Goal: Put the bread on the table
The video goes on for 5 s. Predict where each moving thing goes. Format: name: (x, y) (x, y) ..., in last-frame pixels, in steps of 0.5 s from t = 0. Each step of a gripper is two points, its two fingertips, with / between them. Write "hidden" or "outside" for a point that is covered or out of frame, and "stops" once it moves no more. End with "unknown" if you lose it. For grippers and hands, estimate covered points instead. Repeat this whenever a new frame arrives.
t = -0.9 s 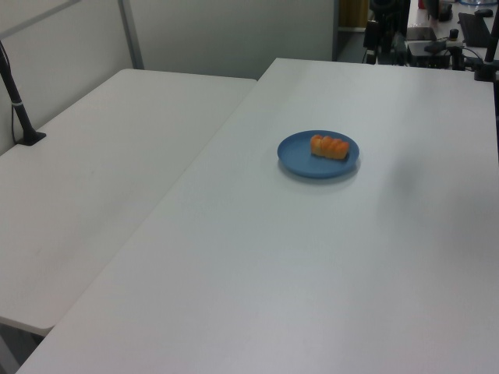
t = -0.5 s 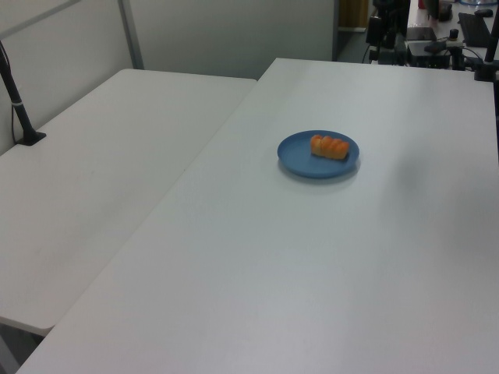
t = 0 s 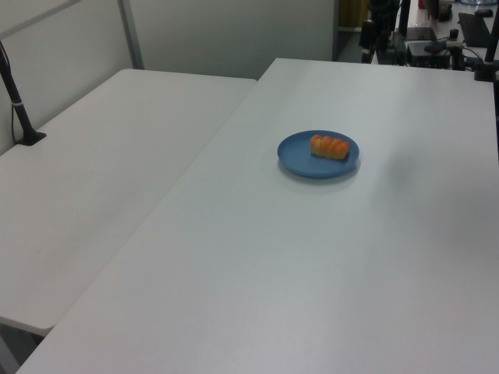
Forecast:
orange bread loaf: (330, 147) (330, 147) (330, 147) (329, 148) (329, 146) (330, 135) (342, 98) (383, 75) (417, 88) (425, 95) (425, 93)
gripper: (379, 52)/(364, 64) (362, 85)/(348, 97) (348, 110)/(335, 123) (333, 135)/(318, 149) (329, 144)/(325, 149) (327, 133)/(325, 135) (339, 92)/(338, 93) (383, 72)/(383, 73) (417, 86)/(417, 87) (424, 93)/(422, 100) (424, 78)/(420, 94)

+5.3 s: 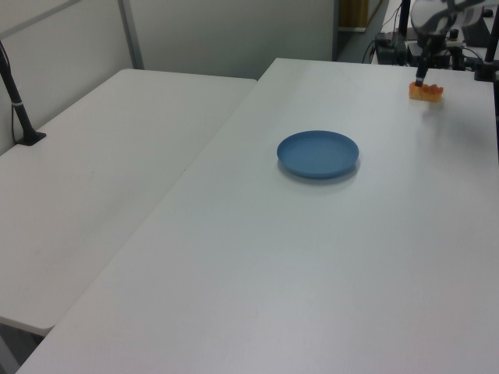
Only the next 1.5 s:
gripper: (423, 71)/(417, 85) (414, 28)/(405, 39) (398, 45)/(393, 57) unknown

